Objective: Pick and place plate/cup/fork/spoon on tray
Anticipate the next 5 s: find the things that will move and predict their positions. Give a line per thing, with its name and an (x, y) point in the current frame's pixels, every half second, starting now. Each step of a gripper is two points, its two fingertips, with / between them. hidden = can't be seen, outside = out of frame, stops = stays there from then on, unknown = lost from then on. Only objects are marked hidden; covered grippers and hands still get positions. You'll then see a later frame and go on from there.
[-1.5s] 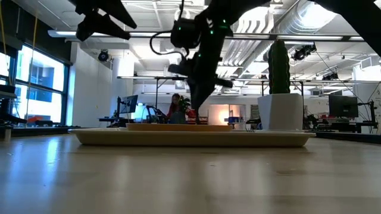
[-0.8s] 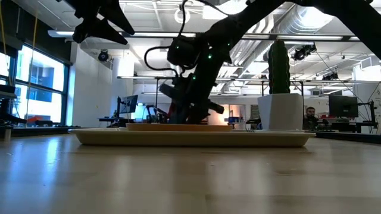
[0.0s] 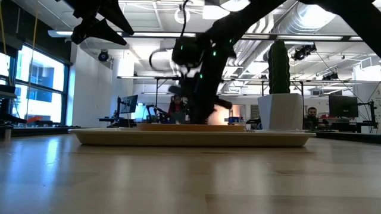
robot's left gripper: (127, 43)/(133, 35) (126, 43)/(132, 35) (125, 43)/(131, 34) (122, 42)/(128, 31) (99, 43)/(103, 32) (78, 20)/(79, 9) outside outside outside outside outside
robot's right gripper: (193, 131)/(193, 131) (228, 95)/(228, 95) (250, 128)/(250, 128) (247, 134)/(249, 135) (234, 125)/(244, 129) (226, 92)/(235, 96) (219, 70)/(227, 77) (216, 69)/(224, 77) (217, 64)/(225, 74) (217, 64)/(225, 74) (213, 57)/(220, 67)

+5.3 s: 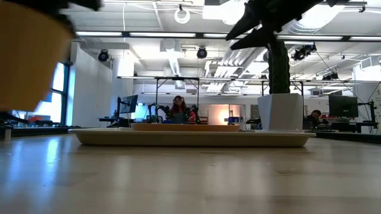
orange plate: (185, 128) (185, 128) (185, 128) (185, 128) (185, 128) (185, 128) (185, 128) (185, 129) (185, 129) (186, 117) (187, 122)
orange cup: (27, 58) (73, 78) (119, 98) (139, 109) (141, 113) (142, 115) (142, 115) (141, 115) (136, 114) (136, 110) (136, 110)
beige tray: (192, 138) (192, 138) (192, 138) (192, 138) (192, 138) (192, 138) (192, 138) (191, 138) (189, 140) (191, 130) (192, 134)
metal fork: (249, 131) (249, 131) (249, 131) (249, 131) (249, 131) (249, 131) (249, 131) (250, 131) (254, 131) hidden (265, 133)
robot's left gripper: (43, 58)/(43, 58) (132, 65)/(132, 65) (136, 90)/(136, 90) (140, 104)/(140, 104) (144, 95)/(145, 95) (126, 88)/(129, 86) (97, 116)/(101, 115) (96, 131)/(102, 128) (86, 139)/(92, 134) (74, 138)/(80, 133) (77, 122)/(81, 118)
robot's right gripper: (224, 41)/(228, 49) (241, 41)/(244, 45) (235, 37)/(239, 41) (244, 55)/(249, 58) (242, 48)/(246, 52) (277, 109)/(282, 111) (270, 126)/(280, 130) (274, 136)/(284, 140) (281, 139)/(290, 143) (298, 139)/(309, 144) (297, 120)/(317, 129)

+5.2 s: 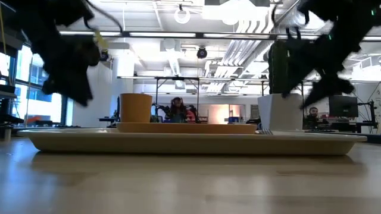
robot's left gripper: (86, 108)/(90, 103) outside outside outside (115, 21)/(115, 21) (113, 43)/(113, 43) (109, 48)/(109, 48) (97, 36)/(97, 36) (87, 43)/(87, 43) (91, 43)/(91, 43) (95, 48)/(95, 48)
robot's right gripper: (284, 102)/(301, 113) outside outside outside outside (311, 8)/(311, 8) (307, 22)/(307, 22) (305, 25)/(305, 25) (305, 28)/(305, 28) (304, 33)/(304, 33) (304, 33)/(304, 33)

